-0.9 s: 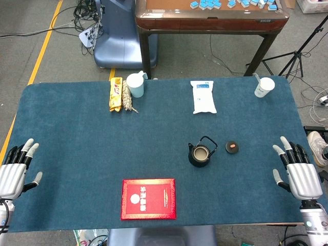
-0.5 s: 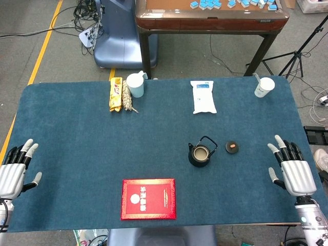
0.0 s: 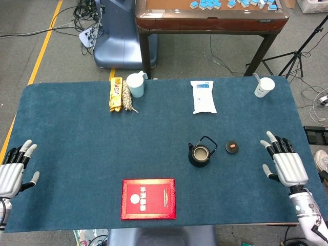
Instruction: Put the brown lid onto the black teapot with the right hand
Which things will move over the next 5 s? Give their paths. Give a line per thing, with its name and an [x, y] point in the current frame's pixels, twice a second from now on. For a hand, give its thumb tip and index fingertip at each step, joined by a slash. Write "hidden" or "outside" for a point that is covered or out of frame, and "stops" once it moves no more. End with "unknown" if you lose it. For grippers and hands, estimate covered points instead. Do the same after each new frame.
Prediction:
left robot hand: [38, 172]/[36, 145] [37, 170]/[36, 142] [36, 169]/[34, 142] [34, 168]/[32, 142] [33, 168]/[31, 142] [32, 168]/[30, 142] [31, 168]/[29, 142] stops
right robot hand: [264, 165]/[261, 141] [257, 157]/[253, 138] [248, 154]/[244, 135] [242, 153]/[238, 136] [239, 154]/[235, 137] [237, 155]/[233, 137] [236, 155]/[231, 138] [233, 155]/[229, 138] stops

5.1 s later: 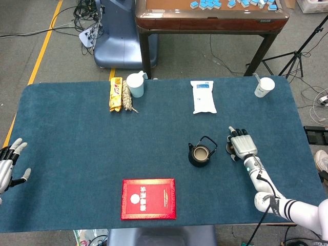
round brown lid: [232, 147] [233, 148] [233, 148] [231, 147] [228, 146] [220, 146] [211, 148] [206, 150] [203, 151] stops
left robot hand: [29, 169]/[27, 143] [29, 169]/[26, 143] [28, 169]/[25, 143] [27, 168]/[24, 142] [25, 168]/[21, 142] [20, 170]/[15, 144] [16, 172]/[10, 145] [13, 174]/[8, 147] [12, 175]/[6, 149] stops
right robot hand: [231, 155]/[228, 140] [231, 155]/[228, 141] [231, 155]/[228, 141] [230, 155]/[226, 140] [227, 154]/[223, 139] [219, 154]/[215, 138] [211, 156]/[205, 140] [206, 158]/[200, 142] [203, 159]/[197, 143] [203, 159]/[196, 143] [202, 159]/[195, 141]

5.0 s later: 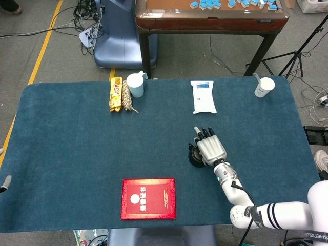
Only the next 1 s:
left robot hand: [10, 176]/[4, 150] [12, 176]/[6, 149] [30, 168]/[27, 141]
right robot hand: [202, 159]/[195, 141] [208, 152]/[200, 132] [242, 157]/[238, 134]

